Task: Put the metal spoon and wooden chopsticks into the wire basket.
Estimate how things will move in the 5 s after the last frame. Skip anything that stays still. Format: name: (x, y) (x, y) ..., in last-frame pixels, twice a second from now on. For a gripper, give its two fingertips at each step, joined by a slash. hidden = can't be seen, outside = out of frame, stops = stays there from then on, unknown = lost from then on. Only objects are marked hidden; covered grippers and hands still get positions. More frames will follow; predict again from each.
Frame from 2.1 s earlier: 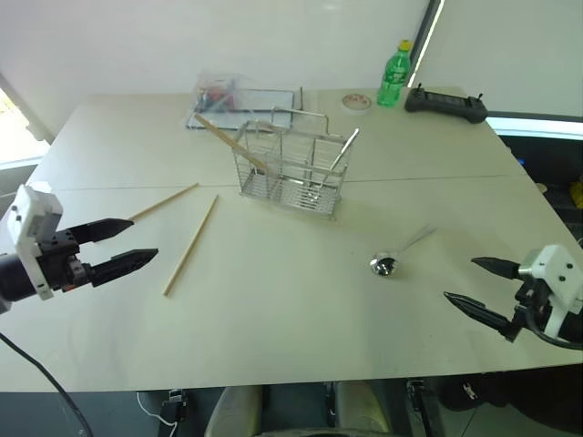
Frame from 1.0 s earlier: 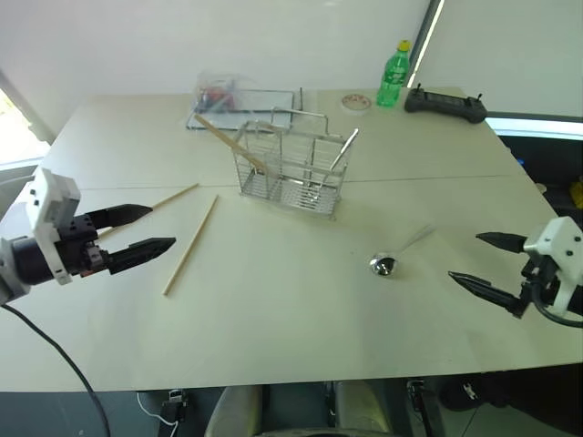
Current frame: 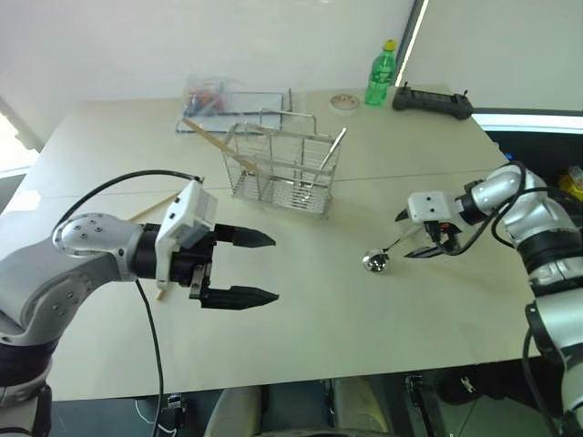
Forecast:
metal spoon: (398, 250) (398, 250) (394, 249) (387, 239) (363, 176) (338, 122) (320, 97) (312, 140) (309, 161) (304, 160) (304, 160)
left gripper: (276, 243)/(279, 297) (272, 247)/(276, 300) (273, 243)/(276, 298) (268, 220)/(273, 270) (259, 190)/(267, 237) (252, 174)/(262, 220) (246, 164)/(258, 210) (241, 155)/(254, 201) (226, 141)/(241, 187) (192, 145)/(209, 185) (164, 175)/(181, 206)
right gripper: (395, 220)/(404, 256) (382, 228)/(394, 262) (381, 244)/(386, 256) (376, 232)/(379, 238) (354, 154)/(361, 165) (333, 95)/(339, 106) (318, 70)/(319, 78) (324, 88)/(310, 100) (356, 115)/(336, 152) (382, 165)/(372, 218) (373, 188)/(353, 234)

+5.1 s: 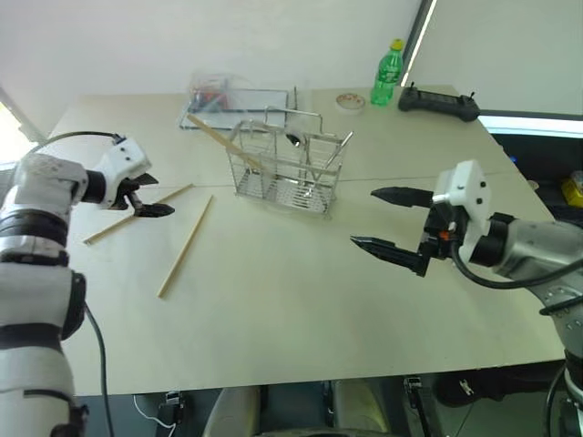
wooden chopstick: (144, 211) (144, 211) (144, 211) (144, 211) (144, 211) (144, 211) (144, 211) (145, 212) (149, 214) (145, 178) (151, 54)
left gripper: (159, 181)/(175, 210) (166, 174)/(187, 199) (146, 176)/(171, 195) (145, 186)/(169, 205) (147, 191)/(173, 211) (151, 191)/(175, 210) (156, 192)/(175, 207) (160, 194)/(173, 205) (166, 197)/(170, 200) (155, 154)/(158, 157) (140, 18)/(145, 19)
right gripper: (371, 193)/(350, 238) (382, 193)/(356, 235) (384, 194)/(357, 232) (389, 191)/(361, 228) (397, 184)/(367, 220) (404, 178)/(371, 213) (408, 176)/(374, 208) (413, 175)/(378, 207) (414, 175)/(379, 206) (406, 182)/(374, 213) (398, 192)/(365, 221)

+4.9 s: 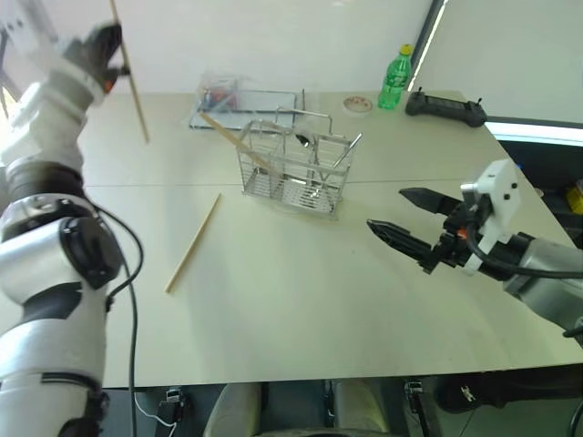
wooden chopstick: (127, 62) (230, 39) (256, 83) (258, 129) stops
wooden chopstick: (190, 245) (190, 245) (190, 245) (190, 245) (190, 245) (190, 245) (190, 245) (190, 244) (189, 241) (178, 188) (155, 43)
left gripper: (117, 24)/(121, 25) (219, 8)/(224, 8) (247, 33)/(258, 32) (231, 10)/(271, 3) outside (138, 137)/(152, 145) (177, 171)/(191, 182) (208, 199)/(221, 212) (206, 200)/(214, 210) (180, 149)/(185, 153) (121, 0)/(125, 0)
right gripper: (399, 191)/(366, 221) (396, 192)/(364, 220) (404, 189)/(369, 215) (403, 188)/(368, 213) (387, 206)/(357, 237) (370, 231)/(346, 270) (372, 226)/(343, 261) (373, 222)/(342, 254) stops

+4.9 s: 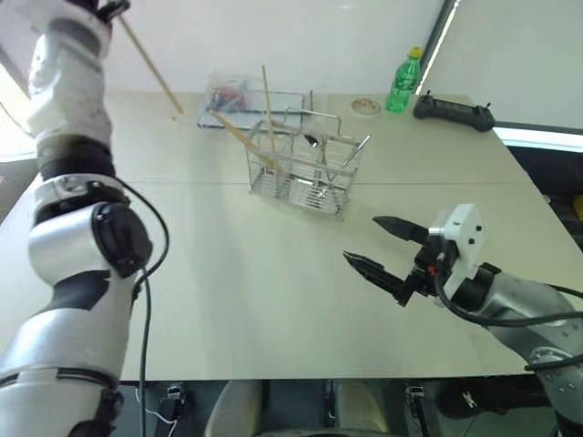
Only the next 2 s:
wooden chopstick: (137, 44) (227, 39) (250, 117) (249, 129) (241, 131)
left gripper: (98, 0)/(103, 0) (210, 0)/(214, 0) (223, 0)/(253, 0) (211, 3)/(250, 0) (128, 87)/(149, 130)
right gripper: (373, 218)/(343, 252) (379, 222)/(349, 254) (383, 221)/(351, 250) (382, 213)/(350, 245) (426, 168)/(394, 207)

